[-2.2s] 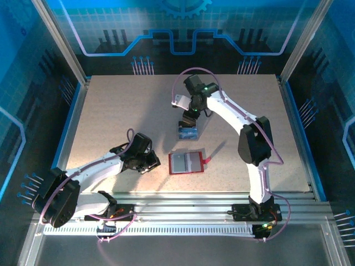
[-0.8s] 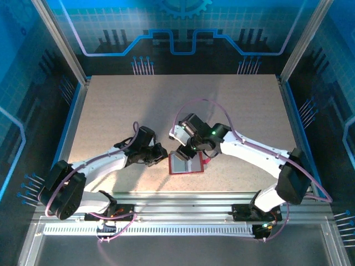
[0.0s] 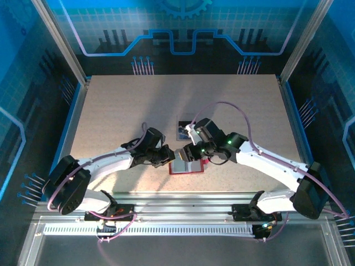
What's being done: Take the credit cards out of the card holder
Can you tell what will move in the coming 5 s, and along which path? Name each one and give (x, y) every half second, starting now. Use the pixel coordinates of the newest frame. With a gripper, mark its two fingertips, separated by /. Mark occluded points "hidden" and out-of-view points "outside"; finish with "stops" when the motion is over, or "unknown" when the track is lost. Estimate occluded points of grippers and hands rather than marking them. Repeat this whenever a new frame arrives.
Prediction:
robot's left gripper: (173, 159)/(174, 159) (178, 166)/(179, 166) (173, 164)/(173, 164) (168, 166)/(168, 166) (169, 166)/(169, 166) (170, 168)/(170, 168) (169, 168)/(169, 168) (169, 168)/(169, 168) (167, 167)/(167, 167) (170, 159)/(173, 157) (173, 162)/(176, 160)
robot's right gripper: (182, 154)/(188, 150) (186, 158)/(192, 157) (180, 161)/(185, 162) (176, 159)/(180, 160) (176, 161)/(180, 162) (176, 163)/(181, 164) (178, 163)/(183, 163) (180, 163)/(184, 164) stops

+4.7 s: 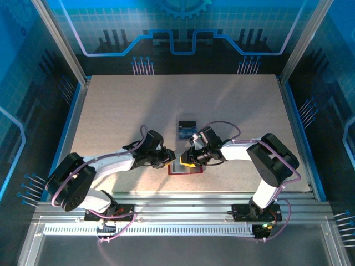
robot's left gripper: (171, 161)/(175, 159) (173, 163)/(177, 160) (175, 163)/(177, 162) (175, 164)/(177, 162) (176, 161)/(179, 159) (183, 154)/(188, 151) (190, 159)/(198, 155) (193, 162)/(203, 157) (193, 162)/(203, 157) (191, 154)/(200, 149) (179, 157)/(188, 152)
robot's right gripper: (181, 162)/(185, 164) (181, 162)/(185, 164) (181, 162)/(185, 164) (182, 161)/(186, 162) (188, 155)/(193, 156) (197, 151)/(202, 152) (205, 149)/(211, 152) (207, 150)/(213, 152) (207, 150)/(213, 152) (205, 150)/(211, 153) (194, 153)/(200, 155)

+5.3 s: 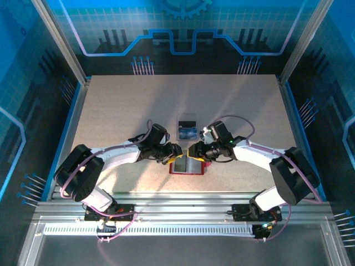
robot's left gripper: (175, 159)/(182, 155) (177, 158)/(179, 157) (177, 161)/(177, 161) (176, 162)/(176, 162) stops
robot's right gripper: (188, 155)/(194, 157) (184, 158)/(190, 160) (183, 160)/(188, 162) (183, 162)/(187, 163) (182, 162)/(186, 163) (183, 162)/(188, 163) (183, 160)/(188, 161) (181, 160)/(186, 161) (183, 161)/(188, 163) stops

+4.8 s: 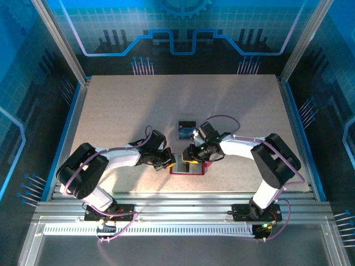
black credit card: (183, 163) (183, 163) (183, 163) (183, 163) (184, 163) (184, 163) (185, 163) (186, 163) (186, 163) (190, 164) (195, 164)
robot's right gripper: (184, 160)/(189, 161) (184, 157)/(189, 158) (186, 160)/(190, 162) (187, 162)/(190, 163) (187, 162)/(191, 163) (188, 162)/(191, 163) (188, 162)/(192, 164) (189, 163)/(191, 164) (191, 163)/(191, 164) (194, 162)/(194, 162) (201, 164)/(201, 164)

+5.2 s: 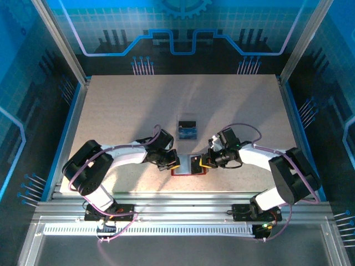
black credit card: (196, 165) (193, 163) (193, 152) (193, 136) (189, 127) (187, 123) stops
robot's left gripper: (178, 166)/(178, 165) (175, 163)/(177, 162) (167, 157)/(170, 156) (160, 158)/(163, 156) (153, 157)/(157, 155) (152, 157)/(155, 155) (152, 157)/(155, 155) (151, 157)/(155, 154) (152, 156)/(155, 154) (160, 159)/(163, 157) (166, 162)/(170, 160)
robot's right gripper: (201, 164)/(201, 164) (196, 164)/(196, 164) (197, 151)/(197, 151) (197, 135)/(197, 135) (193, 124)/(193, 124) (189, 119)/(189, 119) (189, 119)/(189, 119) (189, 123)/(189, 122) (192, 122)/(193, 117) (195, 127)/(198, 122) (192, 143)/(196, 142)

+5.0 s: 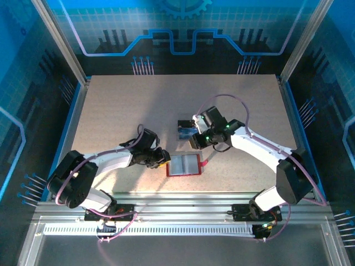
robot's left gripper: (166, 162)/(170, 160) (167, 163)/(171, 160) (166, 165)/(167, 164) (166, 166)/(167, 165) (166, 165)/(167, 165) (167, 165)/(168, 164) (167, 164)/(168, 164) (167, 164)/(168, 163) (168, 161)/(172, 159) (171, 165)/(176, 163) (173, 165)/(177, 162)
robot's right gripper: (192, 143)/(195, 142) (182, 158)/(186, 158) (177, 162)/(181, 163) (176, 165)/(180, 166) (176, 166)/(180, 167) (175, 165)/(180, 166) (177, 165)/(181, 166) stops

